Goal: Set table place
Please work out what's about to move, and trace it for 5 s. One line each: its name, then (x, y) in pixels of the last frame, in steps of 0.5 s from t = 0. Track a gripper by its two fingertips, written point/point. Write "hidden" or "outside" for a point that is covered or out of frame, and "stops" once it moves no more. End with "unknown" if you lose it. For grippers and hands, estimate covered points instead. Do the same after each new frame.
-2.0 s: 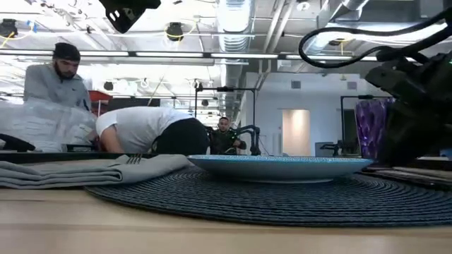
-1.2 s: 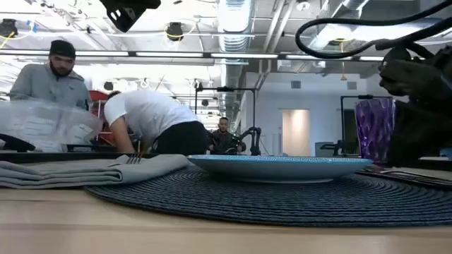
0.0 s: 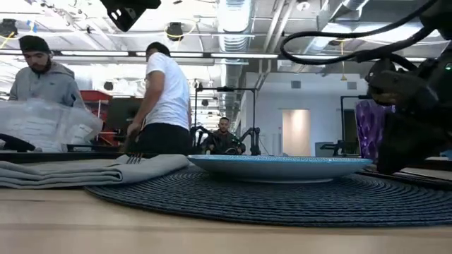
right gripper: (383, 175)/(379, 171) (381, 175)/(376, 171) (387, 174)/(382, 171) (410, 165)/(403, 161) outside outside outside outside outside (434, 179)/(428, 175) (433, 171)/(425, 167)

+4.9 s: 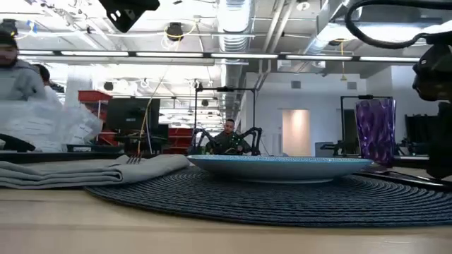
purple plastic cup: (376, 133) (376, 133) (376, 133) (376, 133) (376, 133) (376, 132) (379, 131) (386, 127) (393, 125) (393, 124) (389, 125)
left gripper: (122, 32)/(126, 32) (122, 32)/(126, 32) (122, 32)/(126, 32) (122, 33)/(126, 32) (122, 33)/(126, 32) (122, 33)/(125, 33) (121, 34)/(124, 33) (121, 34)/(124, 33) (120, 34)/(124, 34) (113, 41)/(122, 39) (100, 53)/(119, 48)
right gripper: (436, 180)/(429, 176) (418, 137)/(409, 133) (399, 94)/(390, 90) (383, 64)/(373, 60) (375, 87)/(368, 84) (369, 106)/(365, 104) (369, 110)/(370, 107) (374, 103)/(376, 100) (382, 96)/(384, 93) (380, 77)/(395, 71) (370, 49)/(407, 40)

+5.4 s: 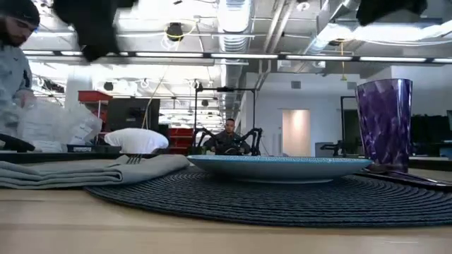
metal fork: (121, 163) (121, 163) (121, 163) (121, 163) (121, 163) (124, 163) (129, 163) (138, 163) (143, 163) stops
left gripper: (90, 62)/(117, 54) (98, 88)/(120, 81) (105, 114)/(122, 107) (113, 140)/(124, 134) (113, 150)/(122, 143) (109, 161)/(117, 157) (112, 167)/(119, 165) (125, 166)/(131, 163) (122, 166)/(128, 164) (114, 167)/(121, 163) (125, 160)/(135, 153)

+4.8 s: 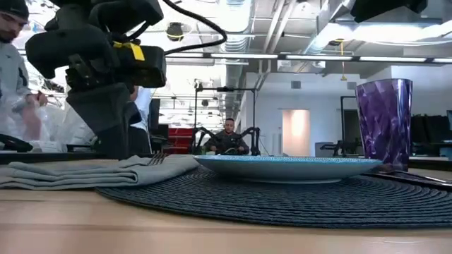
light blue plate: (287, 168) (287, 168) (287, 168) (293, 168) (300, 168) stops
dark round woven placemat: (288, 196) (288, 196) (288, 196) (294, 194) (301, 191) stops
folded grey napkin: (98, 174) (98, 174) (98, 174) (108, 173) (125, 172) stops
metal fork: (143, 163) (143, 163) (143, 163) (149, 163) (160, 163) stops
left gripper: (118, 164)/(127, 159) (135, 157)/(146, 149) (151, 153)/(166, 143) (234, 193)/(243, 185) (229, 156)/(251, 147) (205, 78)/(244, 67) outside outside outside outside outside
right gripper: (357, 22)/(418, 13) (362, 22)/(423, 12) (365, 22)/(427, 11) (367, 22)/(428, 11) (368, 21)/(428, 11) (368, 20)/(428, 11) outside outside outside outside outside

